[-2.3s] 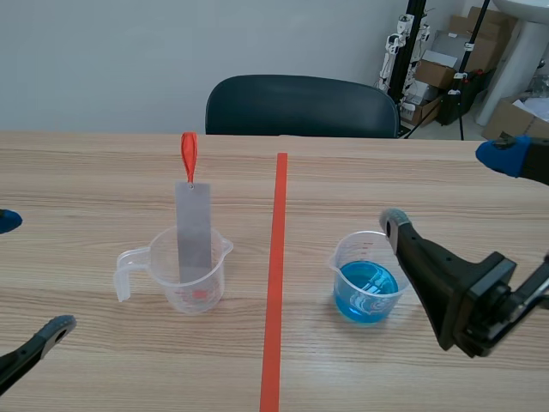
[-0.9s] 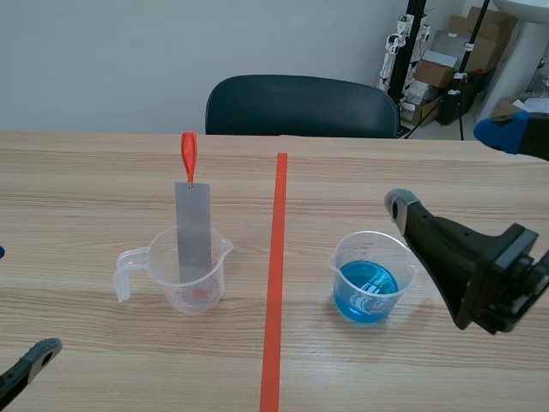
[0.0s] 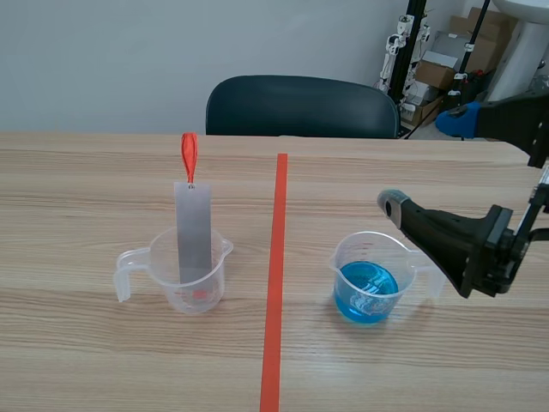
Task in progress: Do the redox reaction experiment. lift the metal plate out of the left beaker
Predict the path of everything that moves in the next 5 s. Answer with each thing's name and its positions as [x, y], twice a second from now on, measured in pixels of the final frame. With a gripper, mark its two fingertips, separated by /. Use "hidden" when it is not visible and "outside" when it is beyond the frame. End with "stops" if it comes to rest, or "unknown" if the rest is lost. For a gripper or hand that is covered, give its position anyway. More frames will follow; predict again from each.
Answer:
robot's left gripper: outside outside outside [23, 368]/[97, 408] [24, 351]/[105, 395] [24, 342]/[106, 387] stops
robot's right gripper: [394, 193]/[446, 123] [393, 189]/[435, 144] [366, 177]/[408, 141] [309, 172]/[352, 141] [260, 178]/[303, 139] [243, 194]/[287, 162] [201, 187]/[247, 151] [186, 202]/[233, 168] [160, 203]/[209, 167] [176, 206]/[207, 182] [198, 196]/[202, 193]

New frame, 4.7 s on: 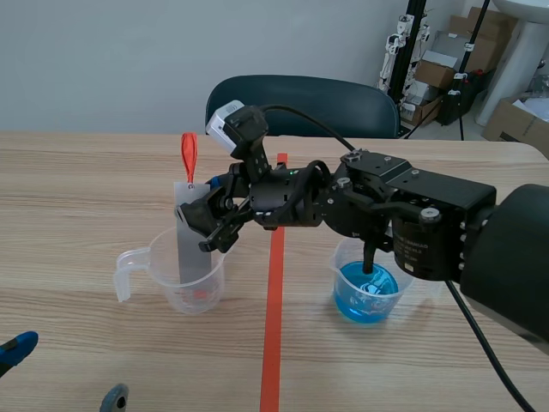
metal plate with red ribbon: [193, 225] [194, 222] [191, 223] [185, 227] [182, 233] [178, 237] [174, 232] [171, 201] [162, 162] [157, 144] [156, 140]
robot's right gripper: [183, 206]/[204, 190] [198, 193]/[199, 193] [195, 196]/[195, 195] [186, 205]/[186, 204] [183, 212]/[184, 211] [181, 212]/[181, 211] [171, 207]/[172, 206] [164, 179]/[164, 178] [166, 117]/[166, 117] [155, 93]/[155, 92] [164, 104]/[165, 103]

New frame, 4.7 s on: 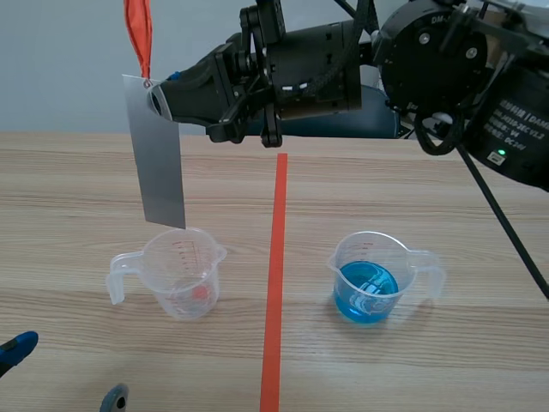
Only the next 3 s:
metal plate with red ribbon: [154, 137] [157, 141] [160, 145] [162, 149] stops
robot's right gripper: [159, 96]/[160, 95] [163, 104]/[163, 103] stops

